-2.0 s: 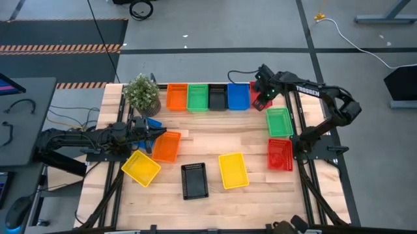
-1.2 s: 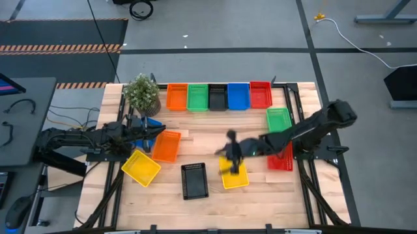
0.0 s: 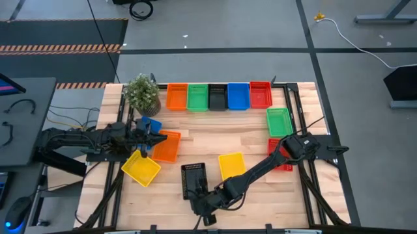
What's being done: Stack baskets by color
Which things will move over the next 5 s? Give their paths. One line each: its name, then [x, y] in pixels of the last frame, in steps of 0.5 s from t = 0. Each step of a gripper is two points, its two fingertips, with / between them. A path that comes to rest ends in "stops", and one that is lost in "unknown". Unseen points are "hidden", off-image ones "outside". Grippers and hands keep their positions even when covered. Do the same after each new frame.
black basket: [195, 181] [194, 179] [208, 138] [217, 98] [219, 92] stops
robot's left gripper: [167, 137]/[167, 138] [167, 138]/[167, 138] [167, 138]/[167, 139] [167, 137]/[167, 137] [166, 132]/[166, 133] [166, 132]/[166, 133] [166, 132]/[166, 133] [166, 132]/[166, 133] [166, 130]/[166, 130] [165, 128]/[165, 129] [171, 137]/[171, 137]
robot's right gripper: [194, 208]/[193, 200] [196, 198]/[195, 194] [210, 157]/[210, 156] [220, 103]/[220, 103] [221, 102]/[221, 101] [221, 103]/[221, 102] [221, 104]/[221, 101] [218, 103]/[219, 98] [218, 102]/[219, 102] [208, 135]/[208, 135] [211, 145]/[211, 144]

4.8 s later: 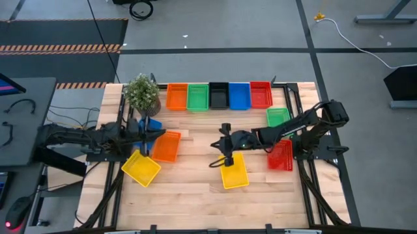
orange basket: [166, 146] [166, 146] [166, 146] [166, 146] [167, 146] [170, 139] [176, 104] [177, 93] stops
robot's left gripper: [166, 131]/[166, 132] [178, 148]/[178, 148] [173, 171]/[173, 176] [171, 160]/[172, 169] [167, 158]/[168, 164] [176, 159]/[176, 160] [184, 120]/[184, 120] [181, 102]/[181, 102] [182, 105]/[182, 106] [178, 100]/[178, 105] [180, 101]/[180, 103]
robot's right gripper: [211, 145]/[211, 144] [214, 149]/[214, 149] [214, 151]/[214, 151] [213, 144]/[213, 144] [213, 144]/[213, 144] [219, 145]/[219, 145] [224, 144]/[225, 144] [230, 144]/[230, 143] stops

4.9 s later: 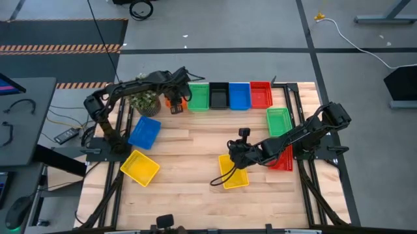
red basket: [280, 155] [280, 155] [280, 155] [280, 155] [280, 155] [280, 155] [280, 155] [275, 154] [260, 133] [256, 97] [260, 90]
robot's left gripper: [179, 99]/[180, 102] [181, 96]/[181, 97] [172, 117]/[172, 117] [171, 135]/[171, 136] [180, 148]/[180, 148] [184, 143]/[184, 144] [181, 142]/[181, 142] [183, 143]/[183, 143] stops
robot's right gripper: [230, 143]/[230, 142] [230, 142]/[230, 142] [220, 145]/[221, 145] [223, 137]/[223, 137] [253, 141]/[253, 139] [268, 163]/[268, 159] [276, 175]/[276, 167] [277, 173]/[277, 168] [249, 155]/[249, 154] [253, 107]/[253, 106] [257, 104]/[257, 103]

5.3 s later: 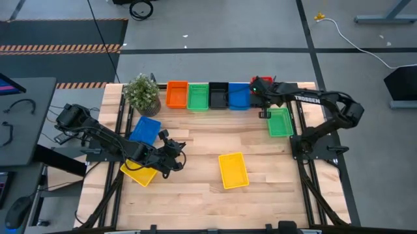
yellow basket: [233, 170] [233, 170] [233, 170] [233, 170] [233, 170] [233, 170] [233, 170] [233, 166] [232, 164] [231, 162] [229, 158]
robot's left gripper: [186, 144]/[186, 144] [186, 144]/[186, 144] [186, 143]/[186, 144] [186, 143]/[186, 143] [186, 143]/[186, 143] [186, 142]/[186, 143] [186, 141]/[186, 142] [185, 138]/[186, 138] [186, 137]/[186, 138] [186, 137]/[186, 138] [179, 136]/[180, 136]
robot's right gripper: [260, 102]/[260, 100] [258, 103]/[258, 100] [253, 101]/[253, 101] [254, 104]/[254, 104] [238, 143]/[238, 143] [233, 186]/[231, 180] [239, 197]/[236, 189] [238, 193]/[235, 185] [234, 192]/[232, 183] [234, 182]/[233, 175] [232, 177]/[232, 176]

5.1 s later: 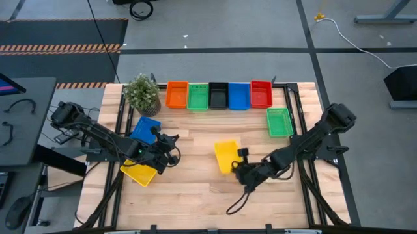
yellow basket: [228, 157] [265, 92] [278, 75] [283, 91] [280, 95] [280, 95] [280, 95] [280, 95] [279, 95] stops
robot's right gripper: [231, 171]/[231, 171] [260, 109]/[260, 108] [275, 91]/[275, 91] [281, 102]/[281, 101] [275, 105]/[275, 105] [276, 107]/[275, 104] [272, 99]/[273, 95] [275, 89]/[275, 89] [273, 90]/[273, 90] [264, 93]/[264, 93] [271, 92]/[271, 92]

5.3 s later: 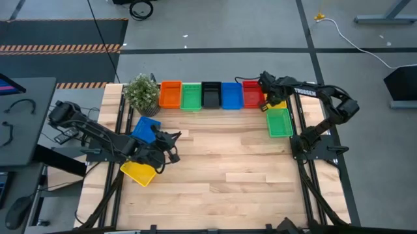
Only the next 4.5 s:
yellow basket: [140, 168] [140, 168] [140, 168] [140, 168] [140, 168] [172, 177] [212, 147] [225, 140] stops
robot's left gripper: [181, 133]/[181, 133] [180, 132]/[180, 133] [170, 149]/[170, 149] [150, 173]/[153, 177] [150, 175]/[155, 181] [161, 197]/[161, 197] [208, 157]/[208, 157] [219, 152]/[219, 154] [202, 140]/[202, 146] [190, 140]/[192, 144]
robot's right gripper: [273, 102]/[273, 102] [270, 96]/[270, 96] [236, 110]/[236, 110] [225, 126]/[225, 126] [228, 126]/[228, 126] [238, 135]/[238, 135] [249, 149]/[249, 149] [251, 153]/[251, 152] [223, 160]/[224, 153] [220, 156]/[221, 150]

